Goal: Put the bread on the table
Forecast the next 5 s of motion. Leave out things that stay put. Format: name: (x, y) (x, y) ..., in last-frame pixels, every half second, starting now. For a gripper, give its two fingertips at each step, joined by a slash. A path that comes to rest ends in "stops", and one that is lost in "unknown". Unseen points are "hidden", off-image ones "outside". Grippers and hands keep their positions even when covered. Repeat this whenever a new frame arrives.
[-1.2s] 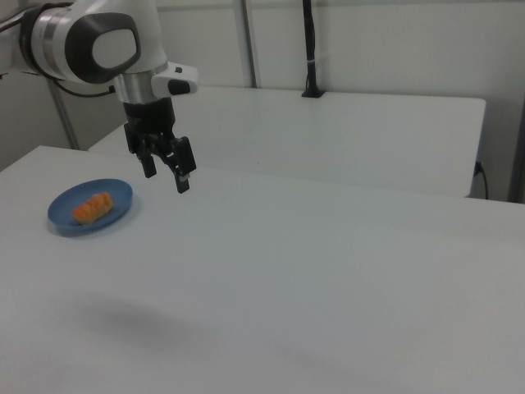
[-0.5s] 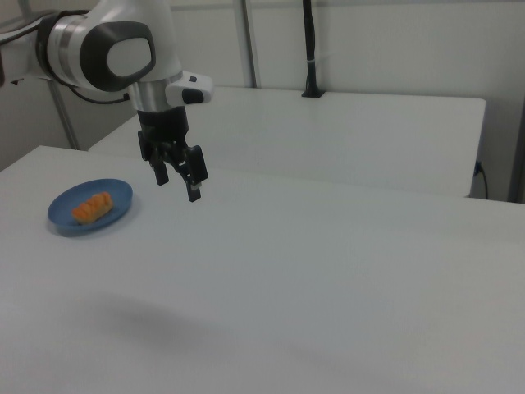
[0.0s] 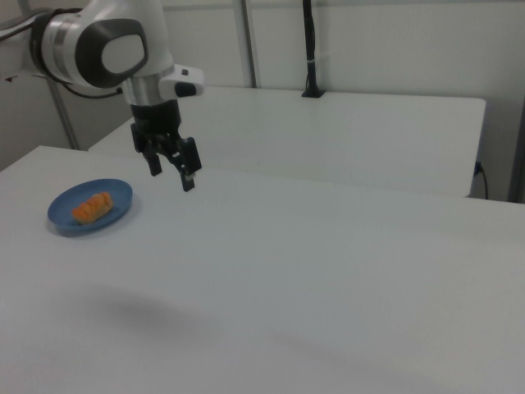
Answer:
golden bread roll: (93, 209) (93, 209) (93, 209) (93, 209) (93, 209) (93, 208) (93, 203) (95, 192) (97, 180) (94, 174) (87, 174)
gripper: (194, 192)/(164, 178) (156, 163)/(128, 149) (124, 165)/(98, 151) (104, 190)/(80, 179) (103, 206)/(80, 196) (103, 214)/(87, 207) (99, 211)/(92, 208) (100, 201)/(96, 199) (100, 186)/(97, 185) (103, 175)/(100, 173) (103, 177)/(99, 175)

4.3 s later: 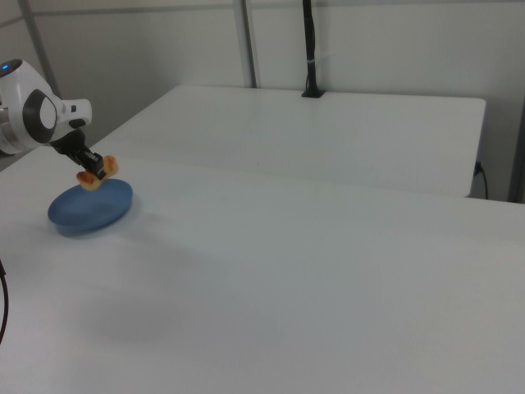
golden bread roll: (98, 173) (90, 174) (82, 175) (72, 184) (54, 215) (36, 245) (24, 267) (24, 272) (24, 276) stops
gripper: (103, 177)/(99, 175) (103, 175)/(99, 173) (101, 176)/(98, 174) (73, 185)/(69, 183) (46, 228)/(42, 227) (34, 260)/(29, 258) (29, 274)/(23, 273) (34, 282)/(15, 277) (35, 275)/(8, 268) (65, 205)/(40, 197) (154, 181)/(124, 172)

